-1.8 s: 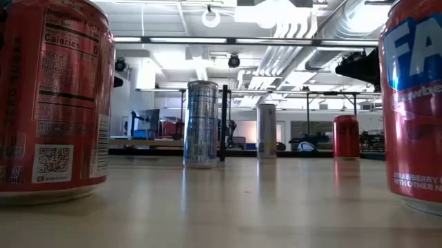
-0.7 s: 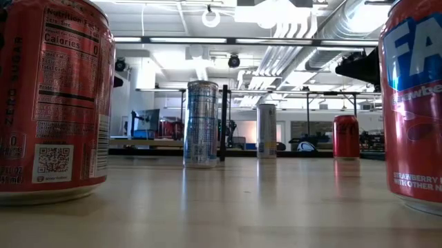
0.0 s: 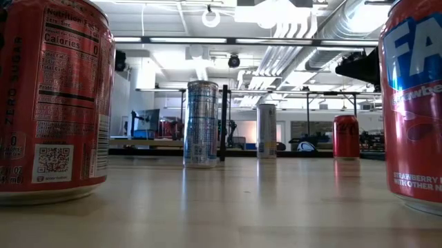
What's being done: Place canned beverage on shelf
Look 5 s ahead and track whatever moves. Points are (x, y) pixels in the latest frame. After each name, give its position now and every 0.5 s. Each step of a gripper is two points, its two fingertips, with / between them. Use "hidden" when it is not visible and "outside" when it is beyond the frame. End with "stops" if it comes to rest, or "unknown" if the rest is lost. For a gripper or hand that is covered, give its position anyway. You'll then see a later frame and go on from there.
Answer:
slim blue and silver Red Bull can: (201, 124) (201, 124) (201, 124) (201, 124) (201, 124) (201, 124) (201, 124) (201, 124) (201, 123) (201, 120) (202, 112)
robot's left gripper: (126, 56)/(126, 56) (144, 35)/(144, 35) (198, 40)/(197, 39) (206, 71)/(205, 56) (205, 91)/(210, 76) (204, 94)/(211, 78) (201, 95)/(209, 82) (202, 103)/(209, 92) (206, 102)/(207, 96) (209, 93)/(191, 90) (212, 85)/(191, 81)

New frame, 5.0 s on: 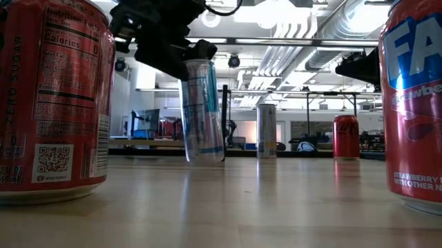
slim blue and silver Red Bull can: (202, 112) (205, 118) (206, 122) (205, 123) (203, 124) (200, 124) stops
robot's left gripper: (212, 85)/(191, 81) (216, 91)/(197, 84) (205, 81)/(203, 74) (212, 29)/(212, 27) (229, 87)/(229, 87) (184, 98)/(184, 98) (175, 69)/(175, 69) (202, 103)/(202, 103) (168, 84)/(169, 84) (170, 100)/(182, 90) (182, 105)/(202, 95)

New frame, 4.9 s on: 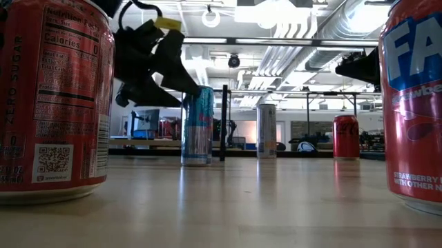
slim blue and silver Red Bull can: (198, 126) (198, 126) (198, 126) (195, 124) (166, 81) (148, 105) (145, 114) stops
robot's left gripper: (182, 105)/(201, 95) (188, 100)/(207, 89) (197, 99)/(216, 91) (203, 92)/(213, 90) (176, 57)/(177, 52) (160, 85)/(162, 83) (157, 96)/(160, 94) (156, 96)/(159, 94) (150, 77)/(155, 76) (169, 59)/(170, 59) (173, 101)/(173, 101)

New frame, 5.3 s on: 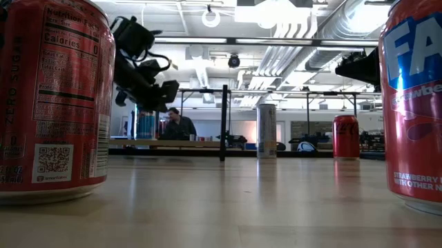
slim blue and silver Red Bull can: (145, 114) (141, 115) (134, 115) (127, 116) (123, 116) (121, 117) stops
robot's left gripper: (166, 111)/(166, 111) (156, 113)/(156, 113) (148, 116)/(148, 116) (137, 114)/(137, 114) (142, 109)/(142, 109) (132, 107)/(132, 107) (130, 105)/(130, 105) (139, 85)/(139, 85) (158, 70)/(158, 70) stops
robot's right gripper: (335, 72)/(335, 72) (335, 72)/(335, 72) (335, 72)/(335, 72) (335, 72)/(335, 72) (335, 72)/(335, 72) (335, 72)/(335, 72) (335, 72)/(335, 72) (335, 70)/(335, 70) (337, 60)/(337, 60) (333, 73)/(341, 74) (326, 100)/(343, 98)

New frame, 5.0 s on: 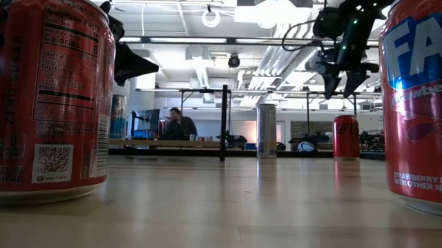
red Coca-Cola can: (346, 137) (346, 137) (344, 135) (333, 123) (322, 111) (246, 95) (199, 120) (177, 130) stops
robot's right gripper: (326, 100)/(343, 98) (332, 116)/(350, 114) (331, 125)/(348, 122) (332, 121)/(347, 119) (308, 89)/(324, 92) (227, 66)/(244, 73) (170, 98)/(189, 102) (158, 96)/(178, 99) (164, 78)/(180, 82) (206, 84)/(206, 84) (235, 82)/(235, 82)

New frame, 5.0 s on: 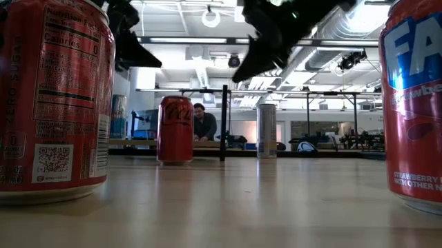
red Coca-Cola can: (175, 130) (175, 130) (175, 130) (176, 130) (177, 130) (178, 130) (178, 130) (177, 130) (170, 128) (145, 117) (147, 101)
robot's left gripper: (162, 66)/(162, 66) (163, 68)/(162, 66) (167, 88)/(167, 79) (175, 102)/(177, 95) (179, 105)/(182, 98) (180, 101)/(187, 91) (178, 105)/(185, 97) (178, 108)/(186, 100) (177, 112)/(182, 106) (157, 93)/(147, 87) (153, 86)/(144, 84)
robot's right gripper: (235, 82)/(235, 82) (258, 83)/(258, 83) stops

